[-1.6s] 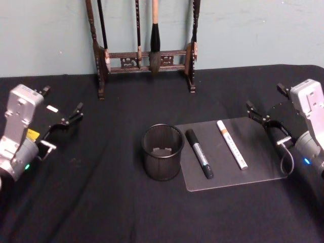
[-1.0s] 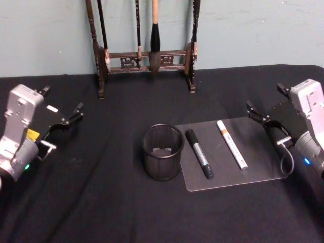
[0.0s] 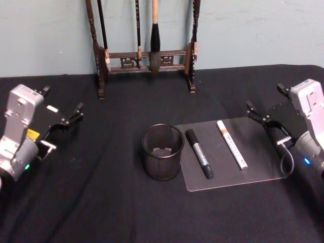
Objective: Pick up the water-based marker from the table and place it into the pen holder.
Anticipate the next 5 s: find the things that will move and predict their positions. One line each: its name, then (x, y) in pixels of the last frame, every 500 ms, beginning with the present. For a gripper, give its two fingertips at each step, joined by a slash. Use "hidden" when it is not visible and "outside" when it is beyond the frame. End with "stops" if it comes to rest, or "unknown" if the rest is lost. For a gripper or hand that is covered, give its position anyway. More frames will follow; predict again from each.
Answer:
robot's right gripper: (250, 106)/(279, 89) (250, 106)/(279, 89) (250, 106)/(279, 89) (250, 106)/(279, 89) (241, 111)/(268, 96) (230, 121)/(255, 107) (221, 133)/(245, 119) (218, 140)/(241, 126) (216, 142)/(240, 128) (215, 145)/(239, 131) (215, 147)/(238, 133)

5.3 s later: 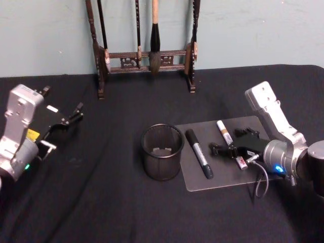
white paint marker: (232, 145) (232, 145) (232, 145) (230, 145) (230, 145) (226, 128) (214, 98) (191, 90) (176, 99) (162, 109) (153, 119)
robot's right gripper: (215, 148)/(238, 134) (215, 148)/(238, 134) (216, 147)/(236, 135) (221, 143)/(231, 138) (224, 142)/(229, 139) (222, 125)/(226, 122) (211, 92)/(215, 88) (182, 82)/(187, 79) (158, 97)/(162, 94) (149, 108)/(154, 104) (146, 114)/(151, 111)

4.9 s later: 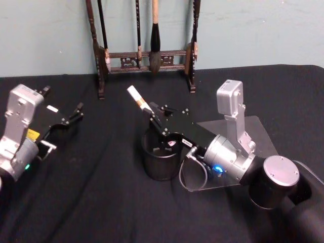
white paint marker: (151, 116) (156, 128) (161, 140) (159, 140) stops
robot's right gripper: (146, 113)/(151, 109) (146, 115)/(151, 111) (141, 118)/(153, 107) (137, 123)/(159, 103) (157, 108)/(182, 90) (190, 112)/(215, 97) (191, 139)/(214, 124) (187, 149)/(210, 133) (185, 151)/(208, 135) (186, 153)/(208, 138) (185, 156)/(207, 140)

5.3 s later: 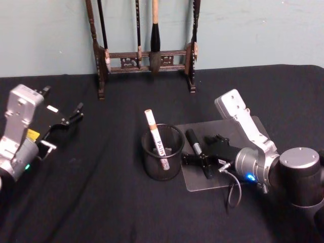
black marker: (199, 154) (199, 154) (199, 154) (199, 147) (198, 141) (198, 130) (197, 106) (177, 97) (161, 107) (157, 115) (156, 120)
robot's right gripper: (185, 157)/(207, 141) (185, 158)/(208, 142) (186, 156)/(206, 143) (192, 152)/(201, 146) (194, 151)/(199, 148) (193, 126)/(198, 123) (195, 101)/(201, 98) (167, 94)/(172, 90) (156, 106)/(161, 102) (152, 112)/(157, 108) (151, 117)/(156, 113)

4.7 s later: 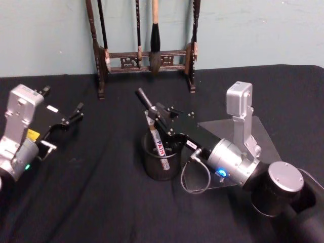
black marker: (156, 117) (155, 122) (154, 135) (153, 143) stops
robot's right gripper: (152, 114)/(157, 110) (151, 118)/(155, 114) (150, 118)/(156, 114) (144, 121)/(160, 109) (141, 125)/(164, 107) (156, 107)/(181, 91) (209, 95)/(238, 84) (218, 111)/(246, 100) stops

